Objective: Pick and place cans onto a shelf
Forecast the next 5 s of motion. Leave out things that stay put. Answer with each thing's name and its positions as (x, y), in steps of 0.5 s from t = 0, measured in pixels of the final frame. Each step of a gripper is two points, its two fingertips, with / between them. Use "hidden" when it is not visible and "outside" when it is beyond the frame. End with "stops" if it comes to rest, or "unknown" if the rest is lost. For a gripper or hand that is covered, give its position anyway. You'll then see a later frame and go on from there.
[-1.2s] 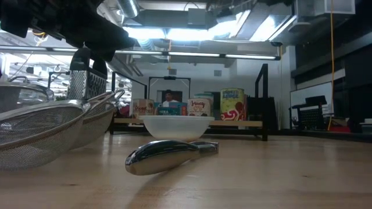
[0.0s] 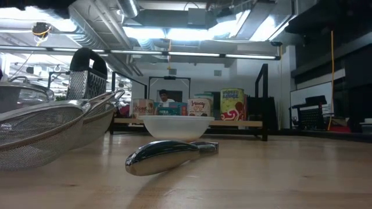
robot's left gripper: outside (84, 26)/(79, 23) (96, 29)/(93, 27) (102, 47)/(101, 46) (99, 53)/(96, 51) stops
robot's right gripper: (291, 23)/(287, 29) (292, 21)/(288, 27) (292, 21)/(288, 27) (298, 7)/(293, 13) (309, 13)/(302, 18) (305, 29)/(299, 34) (303, 36)/(298, 39) (293, 51)/(290, 53) (294, 56)/(290, 58) stops

